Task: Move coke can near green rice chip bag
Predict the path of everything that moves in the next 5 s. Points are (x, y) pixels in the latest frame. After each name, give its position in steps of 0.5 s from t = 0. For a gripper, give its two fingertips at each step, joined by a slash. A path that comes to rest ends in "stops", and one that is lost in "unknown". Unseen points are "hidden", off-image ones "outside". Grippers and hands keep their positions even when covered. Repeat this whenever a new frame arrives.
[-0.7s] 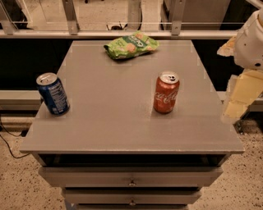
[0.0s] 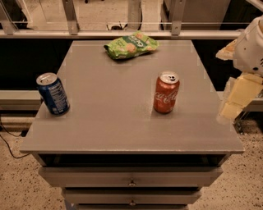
red coke can: (166, 93) (166, 93) (166, 93) (166, 93) (166, 93) (167, 90) (171, 80) (174, 67) (175, 66) (169, 60) (162, 49)
white robot gripper with yellow fingers: (222, 121)/(217, 55) (207, 120)/(206, 62) (191, 118)/(195, 68) (176, 117)/(183, 72) (160, 114)/(169, 73) (153, 101)/(163, 75) (157, 88)/(168, 66) (161, 74)/(171, 52) (161, 73)/(172, 50) (157, 66)/(166, 45) (149, 52)/(158, 36)

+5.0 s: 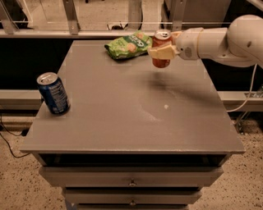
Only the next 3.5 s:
red coke can: (162, 49) (154, 47) (147, 46) (142, 47) (139, 48) (138, 49) stops
white robot gripper with yellow fingers: (149, 52)/(158, 36) (140, 50)/(150, 35) (131, 48)/(141, 34) (127, 48)/(137, 36) (125, 48)/(135, 37) (121, 50)/(134, 37) (123, 56)/(142, 33) (146, 57)/(168, 28)

